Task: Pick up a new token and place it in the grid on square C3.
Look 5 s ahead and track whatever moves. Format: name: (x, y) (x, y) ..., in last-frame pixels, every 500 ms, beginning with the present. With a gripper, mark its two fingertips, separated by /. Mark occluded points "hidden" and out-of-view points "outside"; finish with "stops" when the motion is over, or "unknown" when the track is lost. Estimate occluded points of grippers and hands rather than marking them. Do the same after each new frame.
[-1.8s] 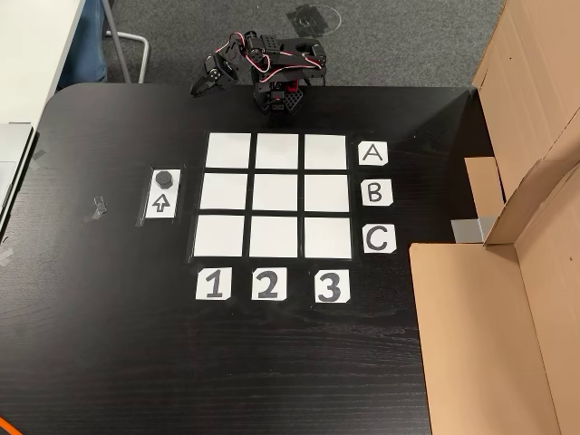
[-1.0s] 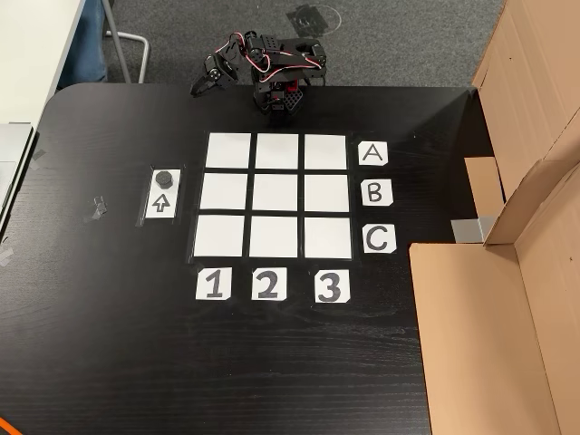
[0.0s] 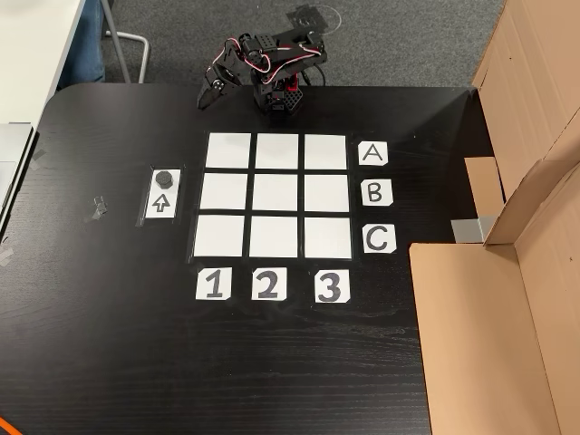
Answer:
gripper: (200, 110)/(200, 110) (191, 89)/(191, 89) (171, 87)/(171, 87) (151, 97)/(151, 97) (145, 124)/(145, 124) (162, 136)/(135, 146) (164, 145)/(135, 157) (171, 158)/(139, 175) (176, 168)/(143, 187) (178, 172)/(145, 191) (178, 174)/(167, 180)

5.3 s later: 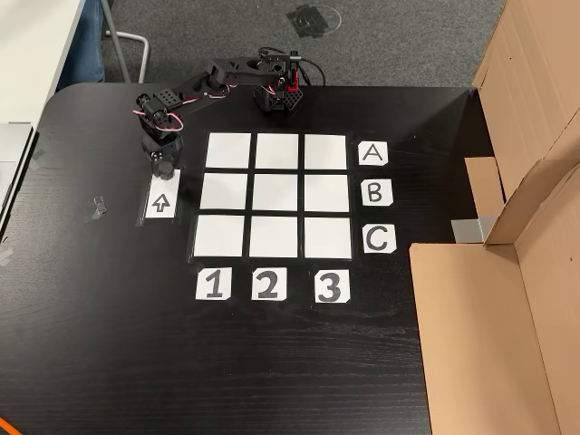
dark octagonal token: (166, 170) (181, 163) (216, 163) (264, 168) (300, 175) (312, 192) (317, 211) (322, 224) (325, 231) (330, 235) (333, 247)
gripper: (173, 170)/(162, 175) (187, 163)/(177, 169) (220, 161)/(212, 170) (267, 165)/(262, 175) (305, 170)/(303, 180) (313, 187)/(311, 196) (319, 209)/(318, 218) (323, 224)/(322, 233) (328, 228)/(327, 237) (332, 230)/(331, 238) (333, 226)/(332, 254)

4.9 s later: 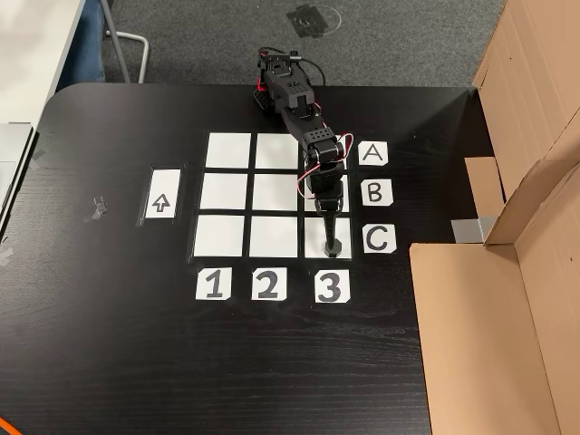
gripper: (333, 228)/(332, 252) (335, 212)/(333, 244) (282, 183)/(260, 202) (208, 139)/(190, 139) (170, 105)/(170, 105) (180, 97)/(180, 97) (200, 95)/(200, 95) (193, 93)/(193, 93) stops

